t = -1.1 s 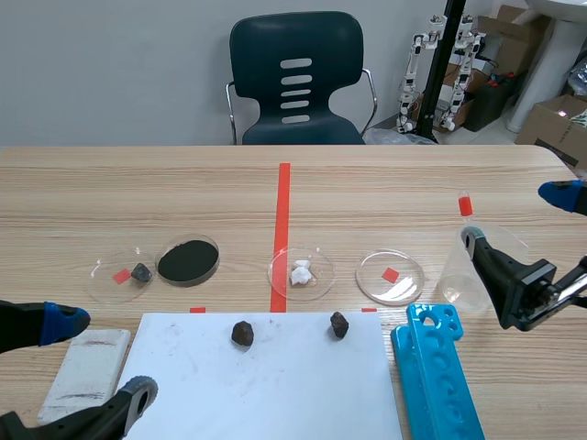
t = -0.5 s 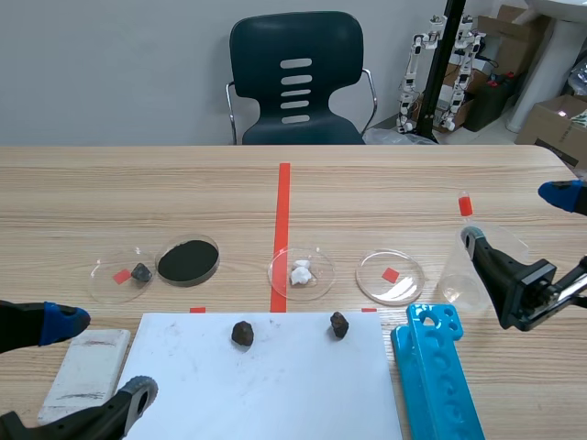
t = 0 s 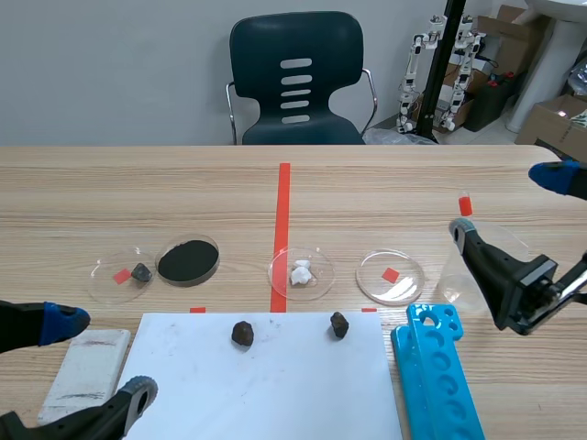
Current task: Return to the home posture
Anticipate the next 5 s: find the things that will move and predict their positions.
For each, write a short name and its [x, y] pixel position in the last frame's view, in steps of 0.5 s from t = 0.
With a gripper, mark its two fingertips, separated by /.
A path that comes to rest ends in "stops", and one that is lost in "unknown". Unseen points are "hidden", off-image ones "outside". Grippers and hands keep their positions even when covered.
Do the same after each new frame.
right gripper: [531, 172]/[457, 224] [504, 238]/[448, 334] [515, 245]/[461, 350] [525, 252]/[474, 365] [536, 259]/[487, 381] [534, 262]/[486, 387] [532, 266]/[485, 392] stops

